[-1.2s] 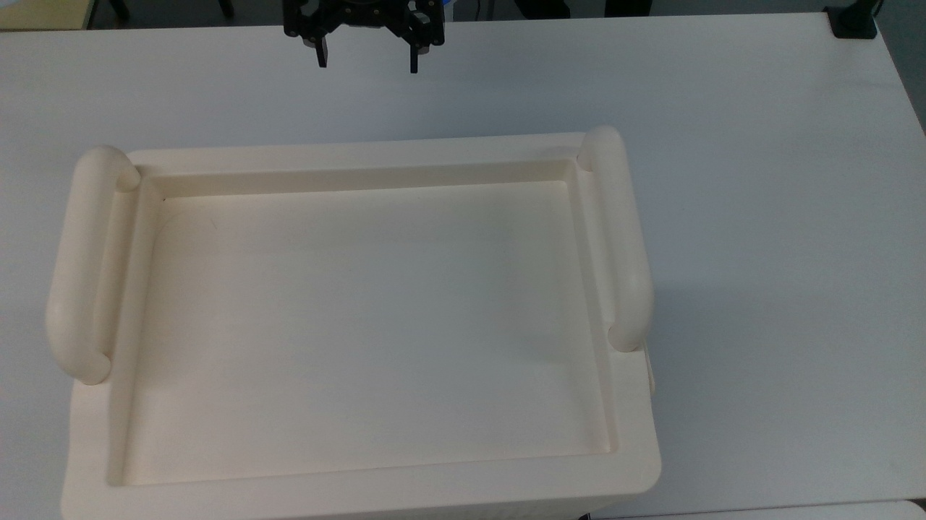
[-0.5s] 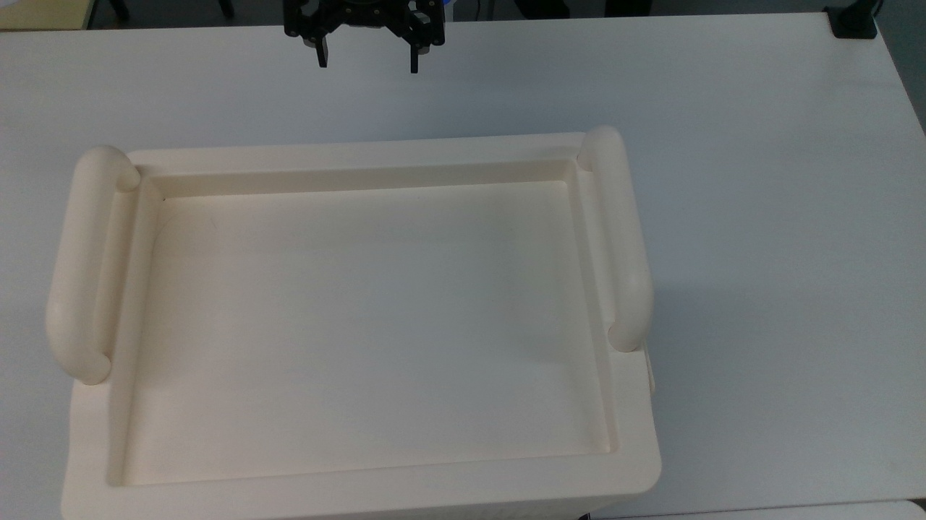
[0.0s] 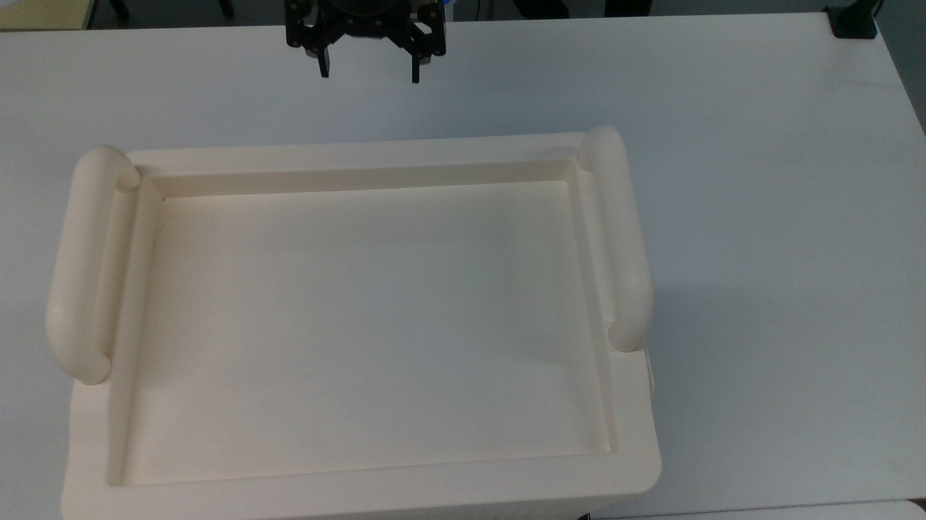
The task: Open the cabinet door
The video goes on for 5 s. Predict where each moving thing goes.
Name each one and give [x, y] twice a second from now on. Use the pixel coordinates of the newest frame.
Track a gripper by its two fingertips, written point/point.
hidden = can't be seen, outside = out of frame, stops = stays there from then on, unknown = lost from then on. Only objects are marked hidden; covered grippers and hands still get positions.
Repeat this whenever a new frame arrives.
gripper: [333, 75]/[414, 79] [353, 123]/[440, 124] [417, 153]/[509, 148] [437, 166]/[531, 161] [466, 179]/[540, 174] [473, 183]/[542, 175] [486, 196]/[549, 189] [497, 201]/[524, 198] [496, 188]/[514, 186] [453, 133]/[498, 130] [407, 32]/[498, 25]

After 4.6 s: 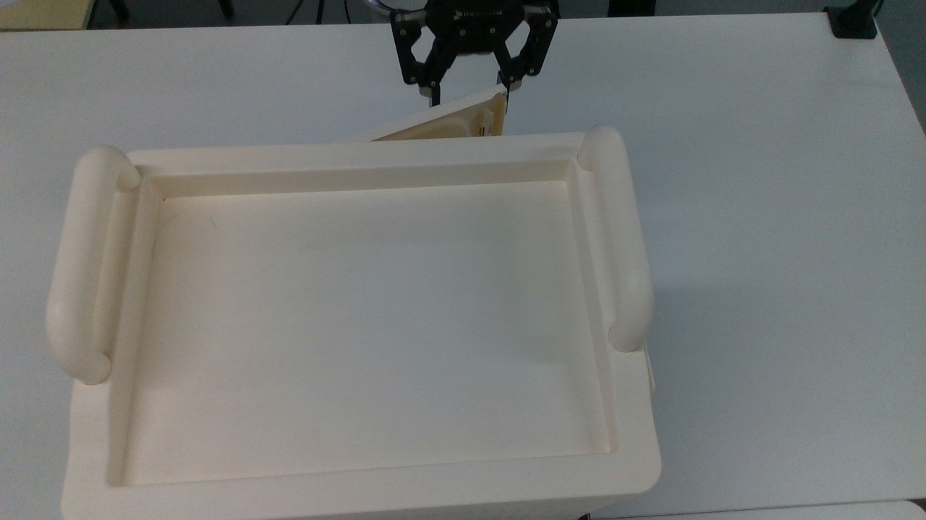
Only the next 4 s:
cream cabinet door: [372, 179] [365, 171] [360, 165] [358, 163] [273, 127] [229, 118] [249, 118] [258, 118] [243, 117]
gripper: [441, 116]/[499, 111] [402, 17]/[496, 11] [439, 54]/[543, 43] [459, 117]/[555, 106] [331, 79]/[421, 65] [345, 87]/[429, 74] [347, 96]/[428, 89] [330, 90]/[411, 89] [338, 89]/[419, 88]

